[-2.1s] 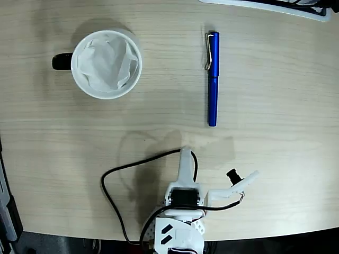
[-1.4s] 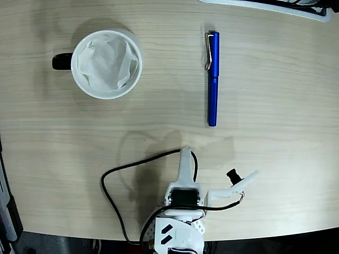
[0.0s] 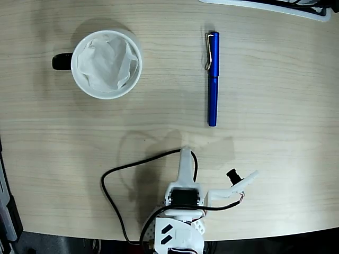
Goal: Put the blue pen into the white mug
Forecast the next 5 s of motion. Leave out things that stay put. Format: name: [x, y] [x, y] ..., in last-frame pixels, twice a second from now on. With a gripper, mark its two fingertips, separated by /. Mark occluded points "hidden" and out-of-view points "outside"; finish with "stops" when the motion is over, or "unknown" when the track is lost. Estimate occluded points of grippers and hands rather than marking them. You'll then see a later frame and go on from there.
gripper: [186, 147]/[186, 147] [186, 147]/[186, 147] [186, 147]/[186, 147] [190, 155]/[190, 155] [210, 140]/[210, 140] [227, 101]/[226, 101] [223, 85]/[216, 82] [232, 63]/[221, 61] [233, 67]/[209, 64] [221, 62]/[196, 61] [229, 61]/[205, 59]

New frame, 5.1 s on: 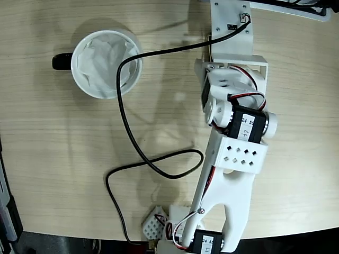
blue pen: [213, 79] [213, 79] [213, 79] [215, 79] [217, 79] [217, 79] [218, 79] hidden hidden [156, 73] [102, 95]
gripper: [230, 61]/[205, 59] [231, 60]/[207, 58] [227, 58]/[206, 57] [225, 58]/[217, 58] [224, 58]/[218, 58] [223, 59]/[217, 59] [230, 55]/[224, 55] [240, 44]/[233, 43] [221, 49]/[211, 49] [148, 71]/[137, 72] [85, 103]/[76, 106]

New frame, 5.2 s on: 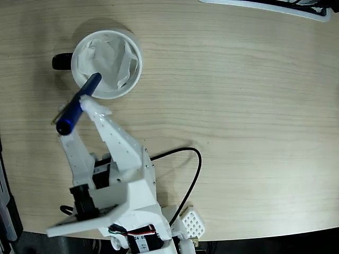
blue pen: [80, 103] [97, 93] [113, 82] [107, 66] [107, 43] stops
gripper: [87, 111]/[78, 115] [115, 108]/[106, 111] [126, 81]/[118, 83] [118, 72]/[94, 79] [136, 77]/[119, 83] [243, 110]/[243, 110] [237, 117]/[237, 117] [203, 138]/[203, 138] [188, 154]/[188, 154] [186, 157]/[186, 157] [186, 157]/[186, 157]

